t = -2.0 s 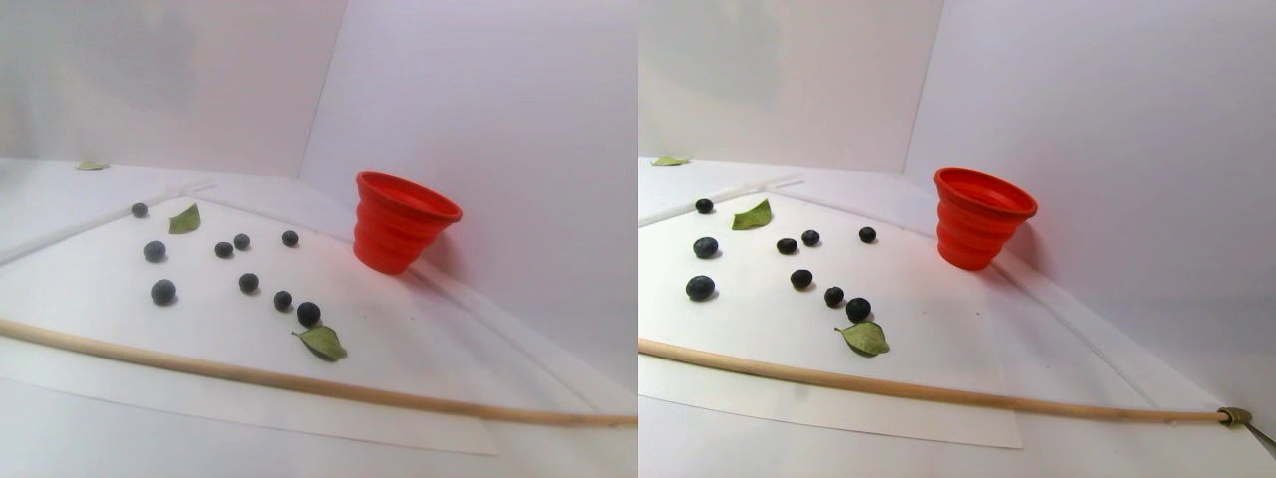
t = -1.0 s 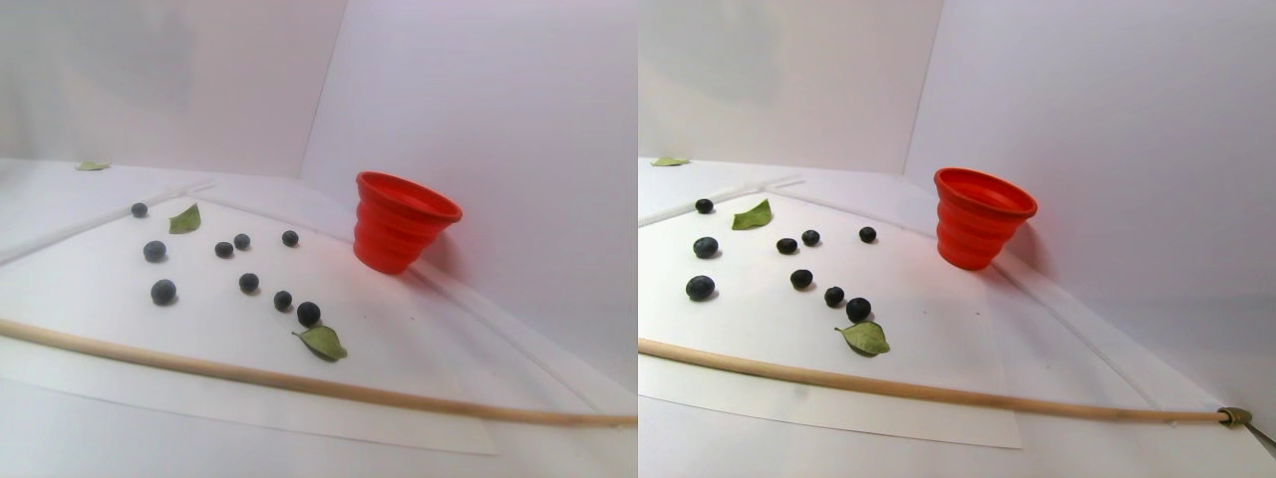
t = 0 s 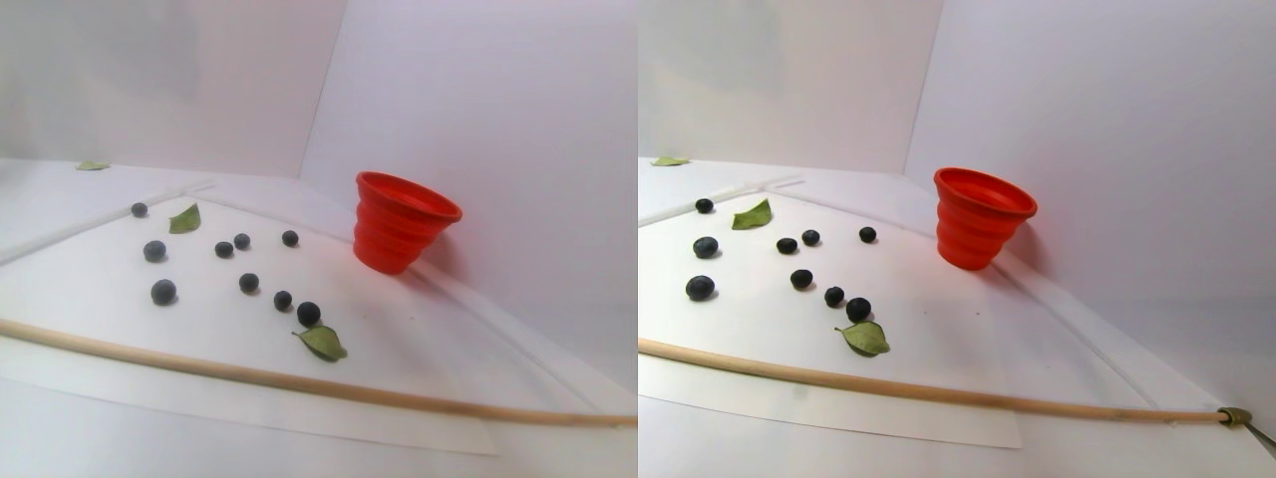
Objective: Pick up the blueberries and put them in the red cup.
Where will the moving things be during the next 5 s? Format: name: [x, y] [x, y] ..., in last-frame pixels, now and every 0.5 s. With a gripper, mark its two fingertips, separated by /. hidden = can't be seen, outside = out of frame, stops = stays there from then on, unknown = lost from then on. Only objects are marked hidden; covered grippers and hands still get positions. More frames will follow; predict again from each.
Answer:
gripper: outside outside outside outside [201, 14]/[249, 16] [184, 44]/[233, 48] [169, 92]/[219, 98] [168, 144]/[217, 150] [160, 178]/[210, 184] [149, 209]/[199, 214] [141, 228]/[191, 231]

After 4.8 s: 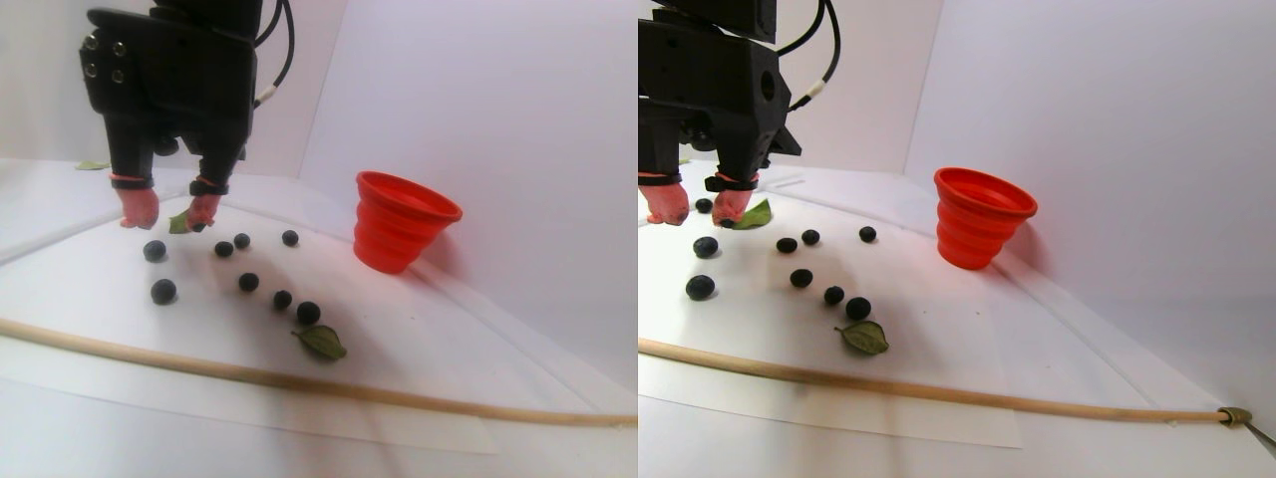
blueberry: [156, 251] [156, 251] [156, 251] [156, 251] [156, 251] [156, 251] [157, 251] [166, 239] [184, 214] [205, 203] [233, 188]
gripper: [146, 225]/[195, 229] [136, 231]/[185, 234] [130, 238]/[179, 239] [131, 244]/[179, 244] [133, 251]/[178, 250] [135, 255]/[177, 253] [138, 255]/[176, 253] [148, 243]/[184, 243] [167, 218]/[200, 218] [191, 207]/[221, 207] [219, 191]/[249, 191]

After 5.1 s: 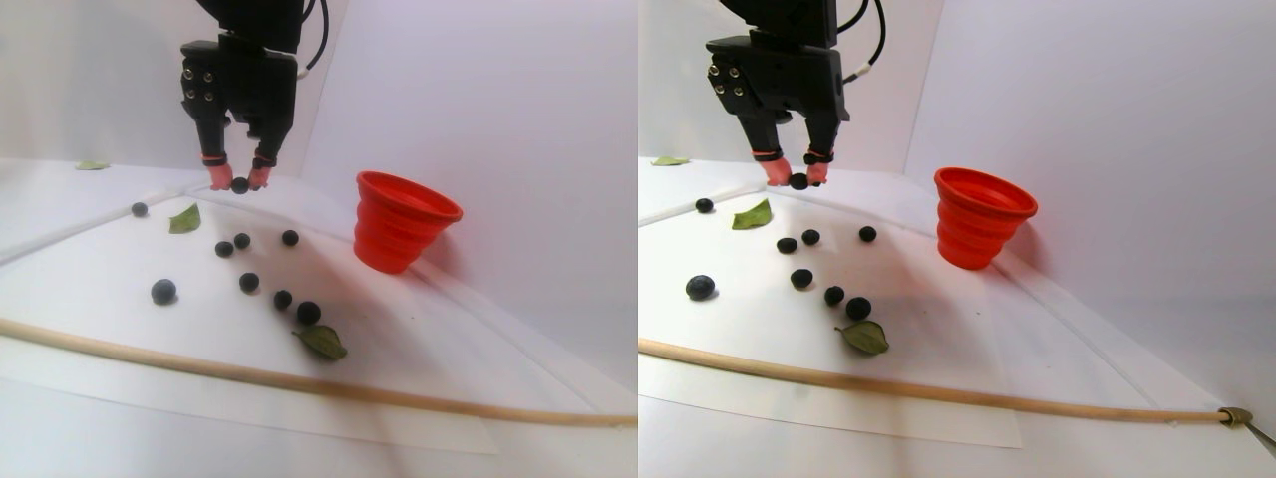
blueberry: [239, 185] [277, 181] [315, 167] [345, 155] hidden hidden hidden hidden hidden hidden hidden
gripper: [225, 187]/[255, 187] [263, 183]/[291, 183] [303, 169]/[329, 169] [333, 159]/[359, 157] [350, 163]/[376, 160] [366, 166]/[393, 163] [383, 169]/[411, 165] [364, 166]/[393, 164] [346, 164]/[375, 162] [329, 162]/[359, 163] [319, 167]/[349, 170]

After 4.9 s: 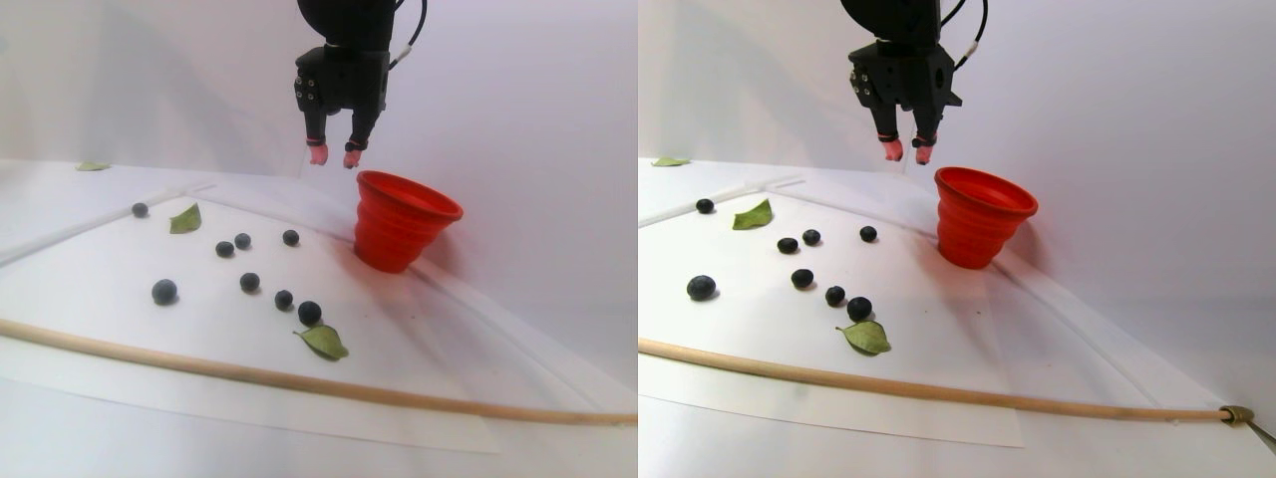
gripper: [321, 163]/[351, 167] [313, 179]/[341, 183] [303, 201]/[331, 207] [293, 217]/[321, 223] [287, 219]/[315, 225] [285, 219]/[313, 227] [286, 220]/[314, 228] [287, 219]/[315, 227] [287, 215]/[314, 223] [287, 211]/[313, 219] [287, 223]/[315, 231]

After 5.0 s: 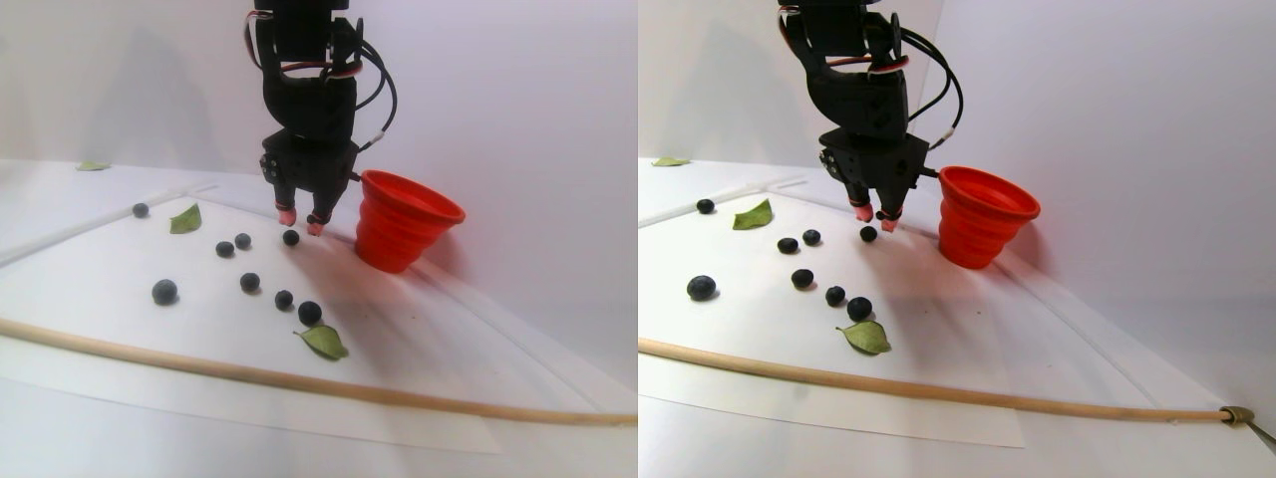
blueberry: [291, 237] [291, 237] [291, 237] [291, 237] [292, 238] [290, 237] [285, 227] [285, 207] [290, 187] [303, 165] [327, 158]
gripper: [287, 223]/[315, 231] [287, 229]/[315, 237] [282, 230]/[309, 240] [280, 233]/[305, 243] [281, 237]/[305, 245] [278, 235]/[302, 243] [273, 225]/[297, 233] [273, 205]/[297, 212] [278, 185]/[303, 190] [291, 165]/[317, 167] [315, 158]/[341, 160]

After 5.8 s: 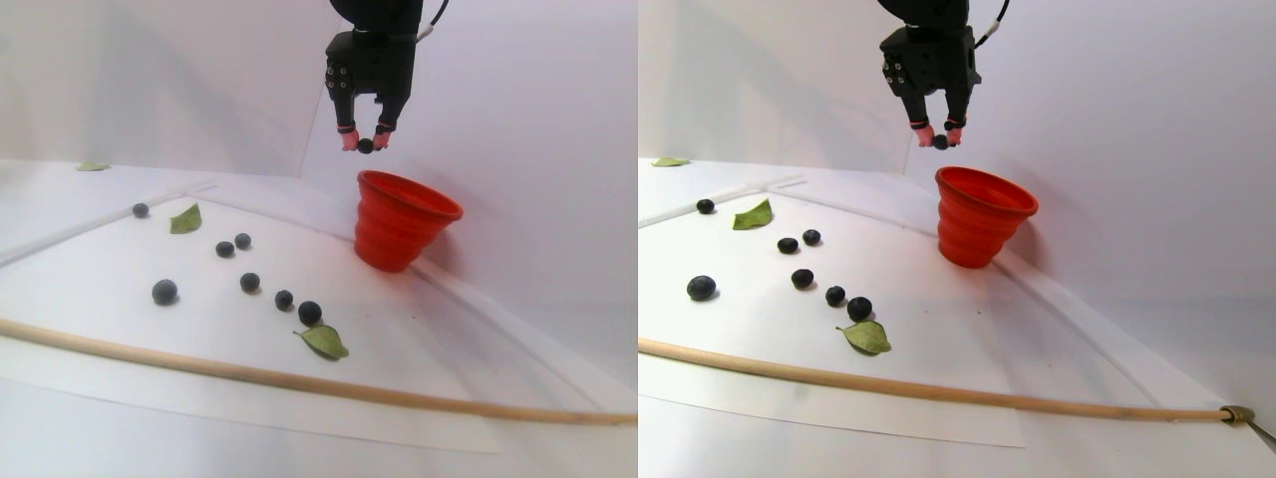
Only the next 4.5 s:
blueberry: [365, 145] [392, 143] [400, 158] [387, 185] hidden hidden hidden hidden hidden hidden
gripper: [353, 147]/[379, 147] [378, 146]/[406, 143] [388, 155]/[416, 151] [377, 154]/[409, 151] [350, 149]/[380, 148] [324, 147]/[352, 147] [298, 153]/[327, 155] [272, 159]/[302, 164] [258, 172]/[288, 179] [249, 193]/[279, 202]

